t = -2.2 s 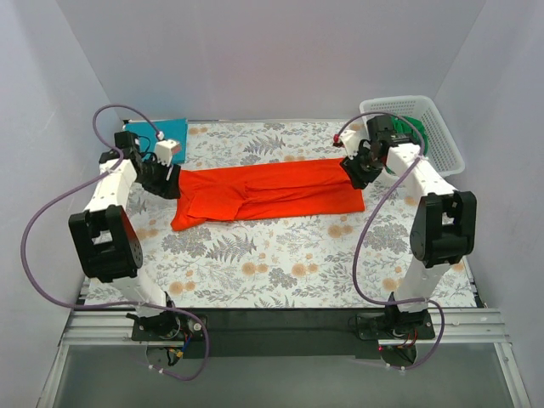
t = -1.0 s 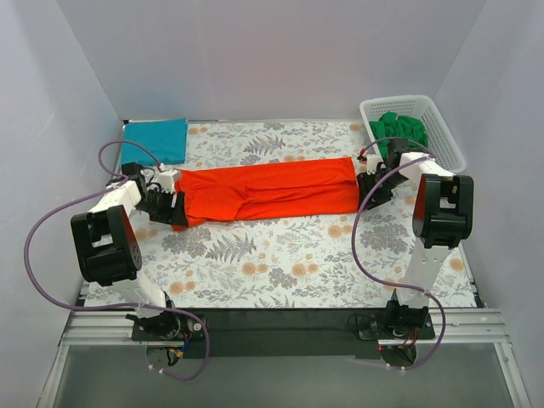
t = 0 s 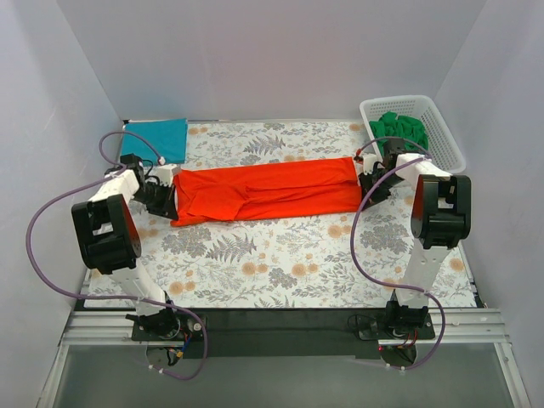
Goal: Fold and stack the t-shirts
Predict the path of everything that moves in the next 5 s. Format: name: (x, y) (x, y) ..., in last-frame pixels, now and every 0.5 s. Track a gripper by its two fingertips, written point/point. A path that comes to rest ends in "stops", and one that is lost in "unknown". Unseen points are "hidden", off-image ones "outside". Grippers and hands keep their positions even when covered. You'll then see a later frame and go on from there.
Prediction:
red t-shirt: (266, 191) (264, 200) (266, 212) stops
robot's left gripper: (183, 220)/(183, 220) (176, 233)/(176, 233) (175, 249)/(178, 247) (177, 228)/(185, 222) (187, 241)/(193, 233) (191, 235)/(192, 234) (196, 207)/(196, 207) (206, 190)/(208, 186) (214, 218)/(220, 207) (227, 228)/(232, 219) (223, 229)/(228, 221)
robot's right gripper: (362, 208)/(362, 208) (364, 220)/(364, 220) (366, 239)/(371, 236) (331, 213)/(336, 206) (254, 236)/(258, 228) (238, 244)/(242, 235) (273, 224)/(278, 217) (295, 233)/(301, 226) (314, 235)/(320, 227) (319, 237)/(325, 229) (320, 237)/(326, 230)

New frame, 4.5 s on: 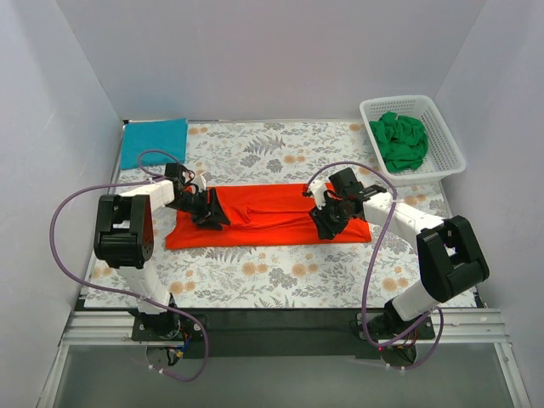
robot's left gripper: (227, 228)/(232, 219) (223, 229)/(228, 221) (227, 220)/(227, 220) (237, 196)/(238, 195) (231, 195)/(235, 189) (224, 207)/(231, 200) (243, 201)/(246, 198) (256, 204)/(261, 202) (226, 188)/(228, 186) (218, 211)/(218, 211) (231, 202)/(233, 201)

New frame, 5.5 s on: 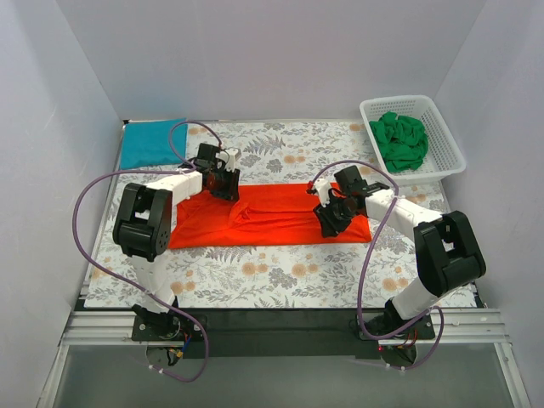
red t-shirt: (268, 215) (268, 215) (270, 215) (280, 214) (283, 213) (276, 225) (274, 230) (273, 224) (275, 205) (272, 199) (271, 198)
robot's left gripper: (238, 201)/(243, 198) (214, 196)/(219, 192) (217, 223)/(217, 223) (245, 171)/(247, 170) (240, 178)/(243, 176) (242, 181)/(246, 178) (246, 190)/(250, 186) (246, 189)/(250, 186) (249, 172)/(254, 168) (242, 168)/(258, 155) (218, 143)/(237, 135)
robot's right gripper: (323, 235)/(328, 229) (325, 222)/(330, 216) (330, 231)/(333, 227) (303, 271)/(304, 267) (315, 243)/(316, 241) (284, 288)/(284, 283) (281, 187)/(284, 184) (278, 183)/(282, 181) (286, 163)/(291, 161) (283, 160)/(293, 156) (305, 127)/(324, 102)

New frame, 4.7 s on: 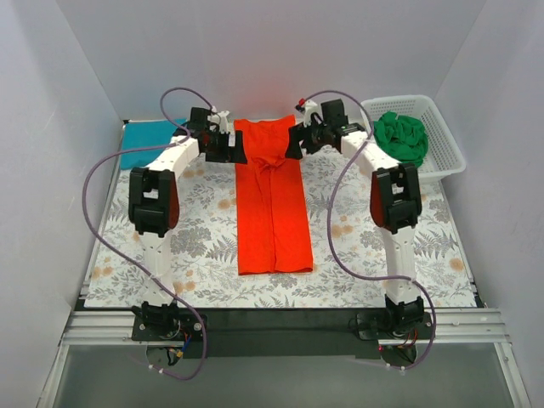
red t-shirt: (271, 198) (271, 198) (271, 198) (271, 198) (271, 198) (271, 198) (272, 203) (271, 191) (271, 180) (270, 176) (270, 176)
robot's left gripper: (232, 167)/(250, 154) (221, 165)/(240, 162) (238, 269)/(248, 277) (242, 273)/(248, 280) (245, 276)/(250, 283) (248, 280)/(248, 280) (244, 285)/(244, 285) (243, 238)/(243, 238) (244, 189)/(244, 189) (235, 173)/(246, 179) (241, 217)/(249, 223)
robot's right gripper: (285, 154)/(301, 145) (307, 164)/(322, 137) (309, 259)/(310, 240) (308, 276)/(306, 261) (305, 273)/(304, 263) (300, 266)/(300, 266) (306, 276)/(306, 276) (300, 231)/(300, 231) (297, 183)/(297, 183) (296, 183)/(298, 161) (302, 222)/(302, 209)

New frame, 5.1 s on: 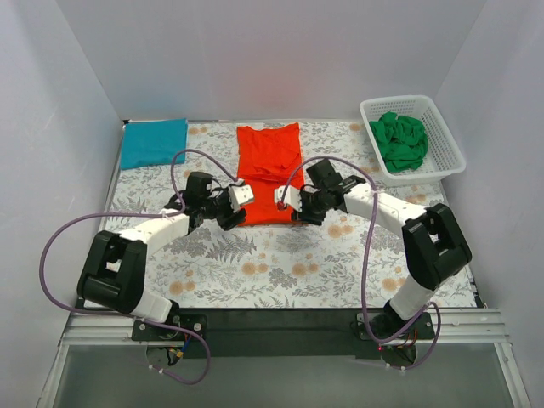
red t-shirt: (270, 176) (270, 176) (270, 176) (269, 171) (271, 198) (273, 229) (273, 229) (272, 263) stops
robot's left gripper: (241, 218)/(249, 223) (242, 225)/(250, 232) (247, 226)/(248, 227) (246, 217)/(246, 217) (240, 264)/(240, 264) (241, 239)/(241, 239) (247, 227)/(247, 227) (242, 263)/(244, 264) (247, 256)/(253, 264) (266, 261)/(271, 269) (271, 263)/(274, 269)
robot's right gripper: (302, 222)/(302, 210) (301, 227)/(301, 217) (300, 224)/(300, 215) (301, 210)/(301, 210) (308, 257)/(308, 257) (305, 226)/(305, 226) (303, 218)/(303, 218) (306, 263)/(306, 261) (288, 223)/(290, 218) (274, 234)/(275, 233) (271, 246)/(271, 245)

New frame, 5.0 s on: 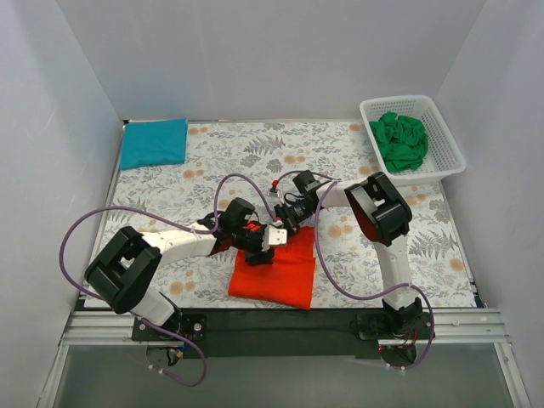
red t-shirt: (275, 265) (275, 265) (275, 262) (275, 257) (274, 251) (274, 253) (280, 247) (283, 243) stops
robot's left gripper: (271, 262)/(274, 269) (273, 264)/(273, 264) (276, 256)/(276, 256) (276, 235)/(276, 235) (277, 225)/(277, 225) (274, 232)/(274, 232) (275, 234)/(275, 234) (276, 234)/(276, 234) (283, 218)/(285, 224) (255, 193)/(263, 193) (248, 229)/(254, 221)
robot's right gripper: (271, 245)/(272, 245) (271, 247)/(271, 247) (271, 248)/(271, 248) (272, 249)/(272, 249) (272, 250)/(272, 250) (273, 249)/(274, 249) (278, 239)/(283, 235) (287, 218)/(298, 208) (303, 201)/(313, 192) (310, 215)/(321, 209) (305, 210)/(312, 207)

